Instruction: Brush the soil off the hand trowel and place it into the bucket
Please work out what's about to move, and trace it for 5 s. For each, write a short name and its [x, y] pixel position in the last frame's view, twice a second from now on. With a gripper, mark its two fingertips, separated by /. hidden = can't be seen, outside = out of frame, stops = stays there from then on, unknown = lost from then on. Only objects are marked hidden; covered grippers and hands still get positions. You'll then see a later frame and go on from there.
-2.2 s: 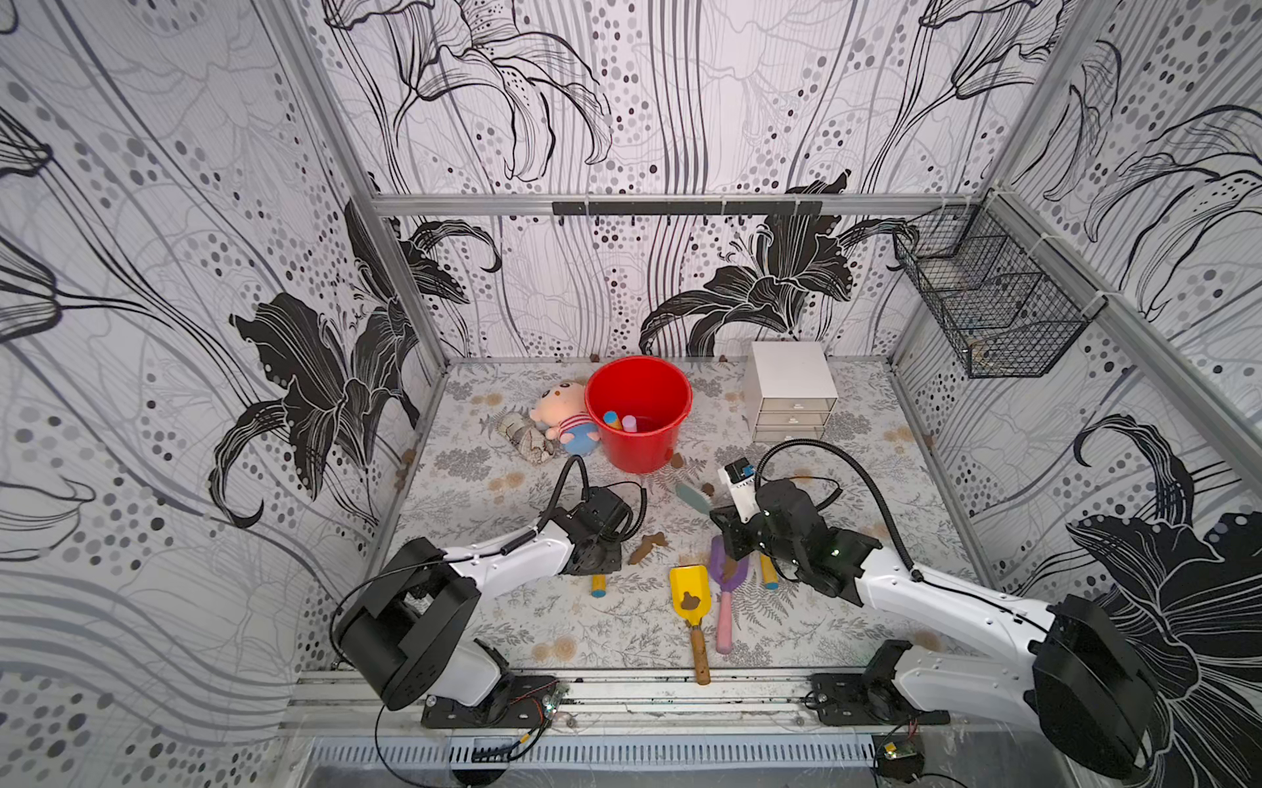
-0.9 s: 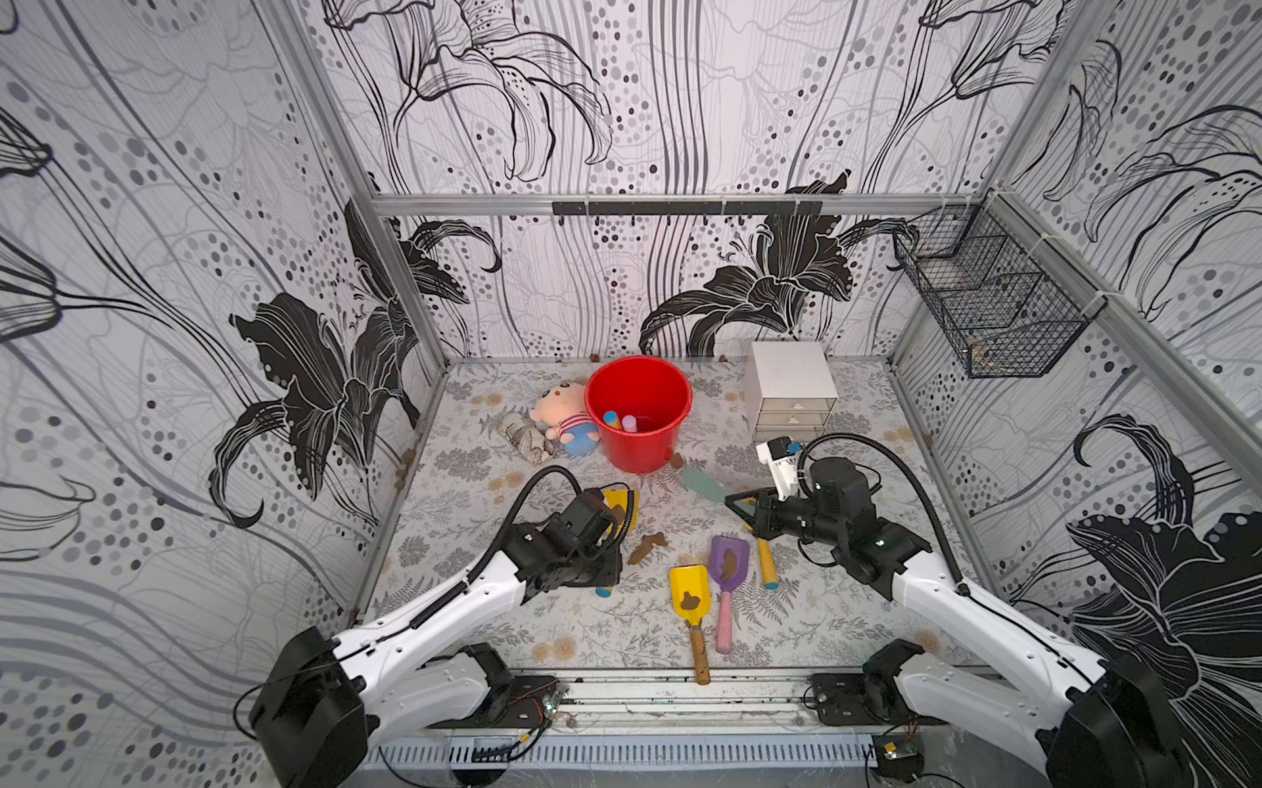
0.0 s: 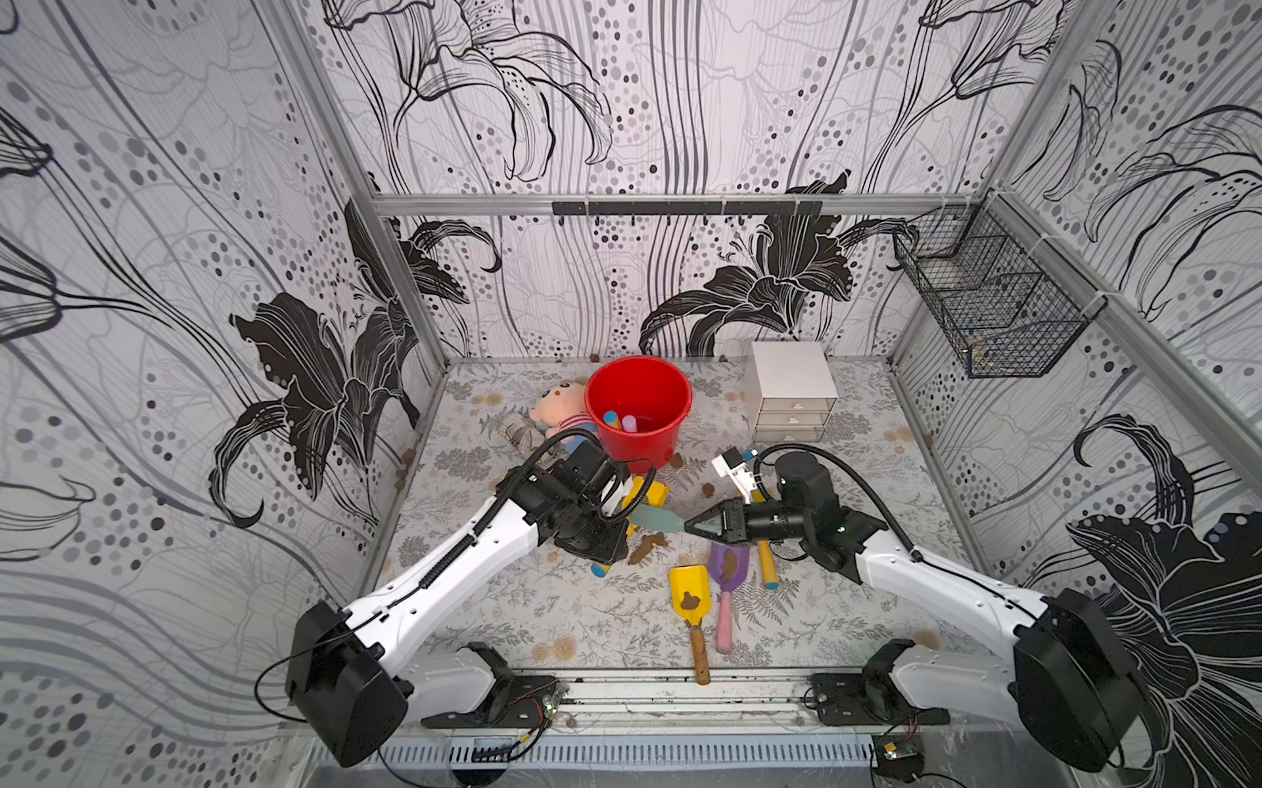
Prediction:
pale green brush: [674, 522] [690, 506] [674, 520] [689, 505] [677, 522] [683, 513] [693, 503] [684, 509] [674, 515] stops
robot's right gripper: [686, 526]/[687, 526] [697, 507]/[698, 508] [683, 523]/[684, 523] [702, 506]/[703, 506] [687, 523]/[688, 523] [690, 518]/[692, 518] [702, 505]/[703, 505] [680, 521]/[682, 522] [681, 517]/[682, 517] [687, 508]/[688, 508] [672, 524]/[673, 524]

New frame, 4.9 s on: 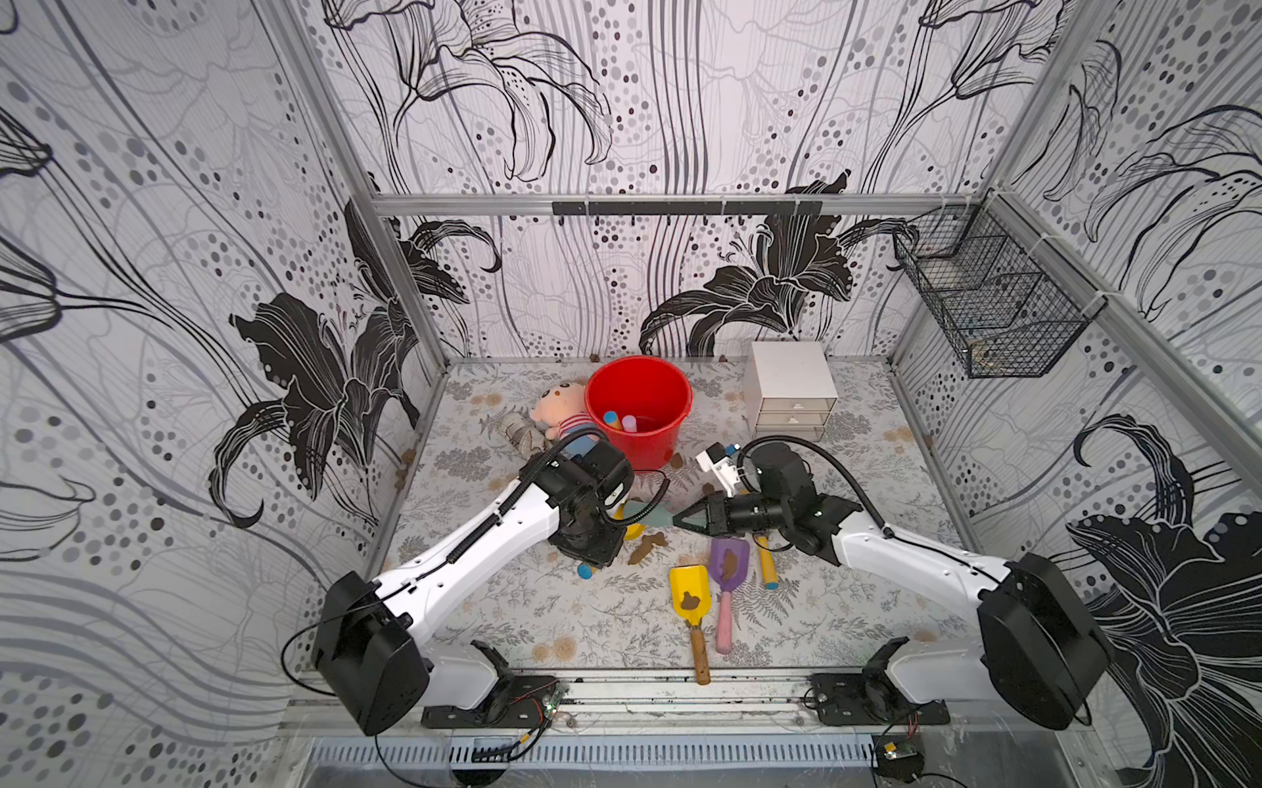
pale green brush: [666, 518] [682, 500] [665, 516] [658, 516] [682, 502] [680, 519] [696, 512] [663, 543] [666, 547] [674, 550] [688, 538]
robot's right gripper: [676, 520]/[677, 520] [690, 502]/[691, 502] [675, 516]/[676, 517] [664, 519]/[665, 520] [690, 505]/[691, 506] [698, 509]/[699, 510] [704, 526]/[705, 525] [674, 560]/[675, 557] [679, 530]/[680, 527] [672, 548]/[672, 545] [696, 519]/[697, 516]

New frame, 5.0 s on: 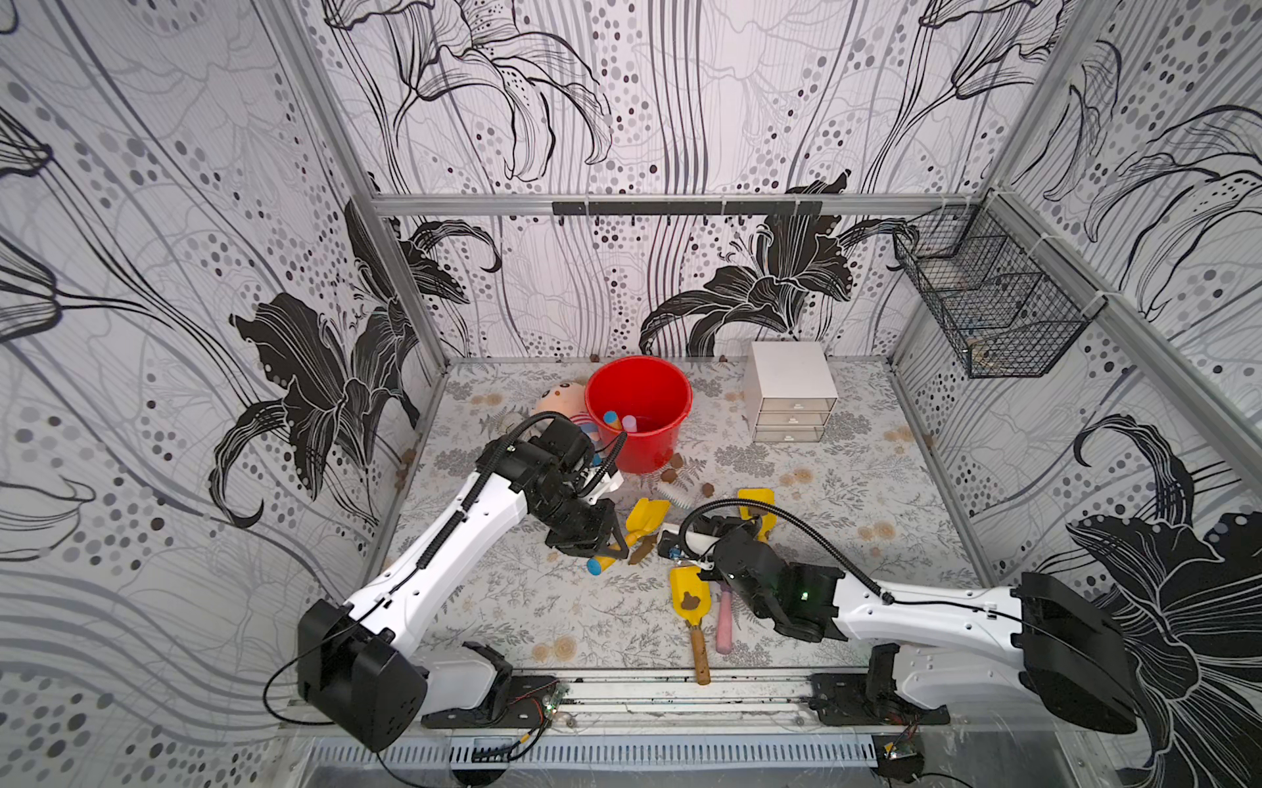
robot's right gripper: [696, 519]/[697, 516] [686, 545]/[687, 542] [702, 522]/[703, 519] [699, 556]/[699, 553] [689, 545]/[690, 542] [700, 547]/[701, 544] [680, 557]/[680, 554] [680, 557]/[680, 554] [683, 559]/[684, 556] [691, 546]/[692, 544] [685, 547]/[686, 544]

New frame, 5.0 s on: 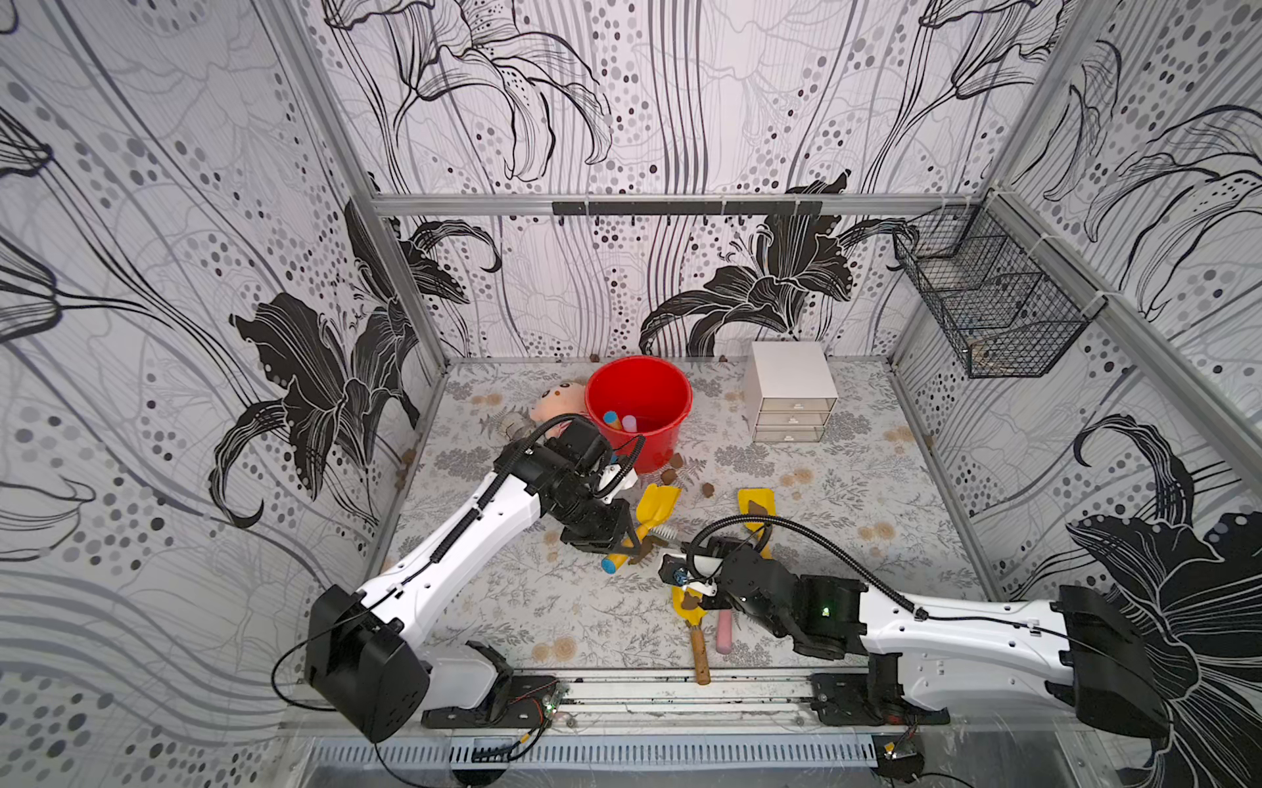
yellow trowel with blue-tipped handle: [645, 522] [633, 518] [635, 524] [637, 524] [629, 506] [599, 412] [609, 387] [623, 382] [624, 386] stops
pale green brush: [684, 550] [692, 546] [692, 542] [694, 546] [708, 489] [708, 488] [708, 487] [708, 491] stops
robot's left gripper: [628, 551]/[638, 551] [619, 545]/[629, 544] [620, 553]/[630, 552] [622, 553]/[631, 552] [613, 534]/[623, 534] [580, 435]/[591, 435] [592, 406]/[602, 406] stops
robot's right gripper: [685, 547]/[686, 544] [679, 553]/[680, 550] [686, 532]/[687, 529] [685, 541]/[686, 539] [724, 502]/[725, 500] [724, 498]/[726, 496] [723, 500]/[725, 498] [719, 506]/[720, 504] stops

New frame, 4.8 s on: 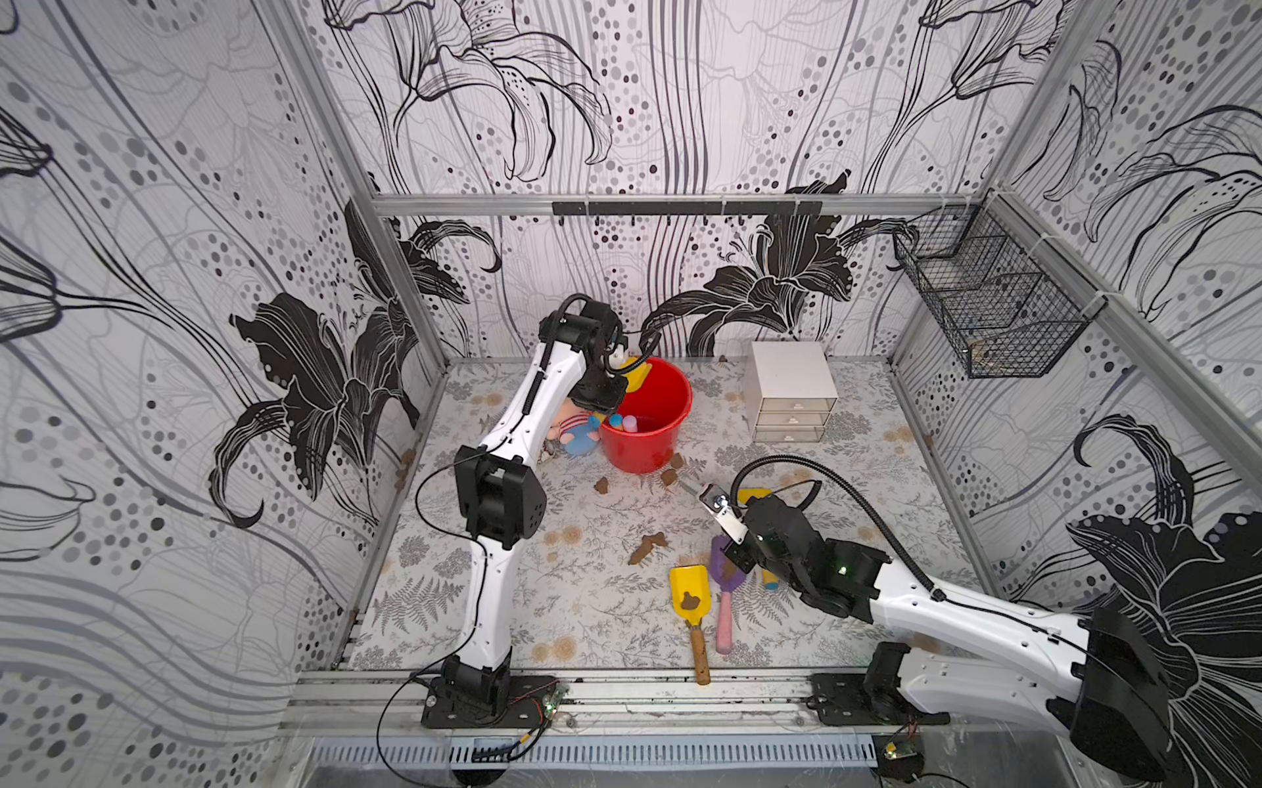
yellow trowel with blue-tipped handle: [627, 388] [625, 405] [626, 420] stops
yellow trowel with wooden handle: [694, 619] [694, 619] [694, 619] [694, 619] [694, 619] [694, 619] [694, 619] [694, 619] [694, 619] [692, 617] [678, 594]
pale green brush: [708, 496] [708, 501] [708, 502] [708, 502] [703, 502] [700, 502] [717, 493] [741, 489] stops
robot's left gripper: [597, 406]/[607, 409] [597, 405]/[608, 408] [599, 412]/[611, 415] [594, 391]/[619, 397] [565, 385]/[599, 389] [566, 490]/[596, 488] [602, 539]/[632, 541] [664, 605]/[698, 615] [682, 635]/[713, 644] [686, 644]/[703, 649] [664, 608]/[675, 611]
robot's right gripper: [719, 514]/[721, 512] [718, 515]/[720, 513] [716, 516]/[718, 514] [714, 517]/[716, 515] [707, 514]/[709, 512] [708, 514]/[710, 512] [719, 505]/[721, 503] [746, 493]/[749, 492] [751, 496]/[753, 494] stops

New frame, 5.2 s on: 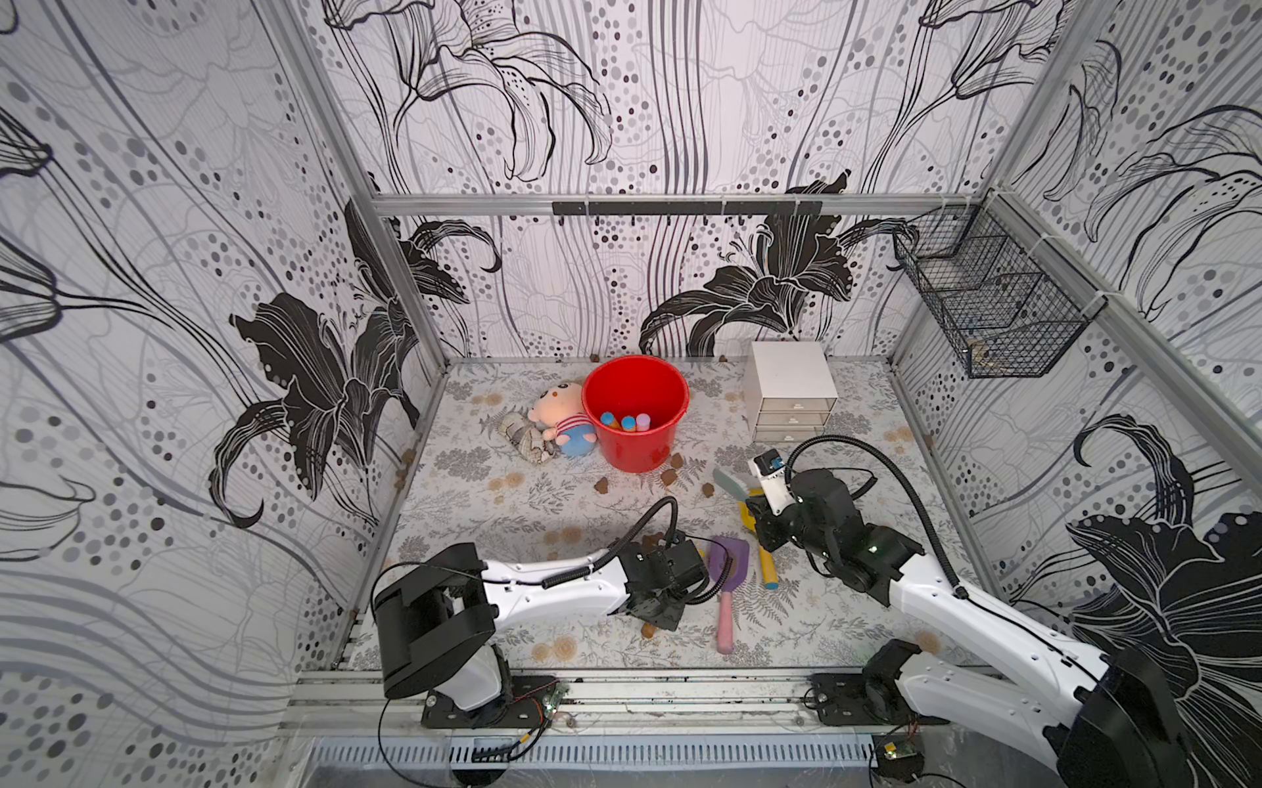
yellow trowel with wooden handle: [670, 583] [670, 585] [668, 585] [661, 587] [627, 538] [629, 520] [635, 522] [639, 524] [644, 525] stops
pale green brush: [743, 496] [743, 496] [739, 498] [734, 505] [739, 492] [724, 510] [718, 510] [703, 520] [686, 531] [692, 520] [708, 504]
robot's left gripper: [655, 605]/[667, 610] [642, 612]/[662, 623] [648, 623]/[668, 632] [646, 624]/[655, 628] [620, 580]/[630, 581] [614, 559]/[624, 562] [619, 560]/[629, 563] [623, 563]/[633, 566] stops
robot's right gripper: [748, 503]/[751, 502] [746, 503]/[749, 502] [745, 506]/[747, 504] [740, 509]/[742, 508] [748, 502]/[750, 502] [737, 517]/[738, 517] [733, 517]/[734, 518] [713, 529]/[714, 529] [699, 521]/[700, 521] [699, 523]/[700, 523] [719, 509]/[720, 509]

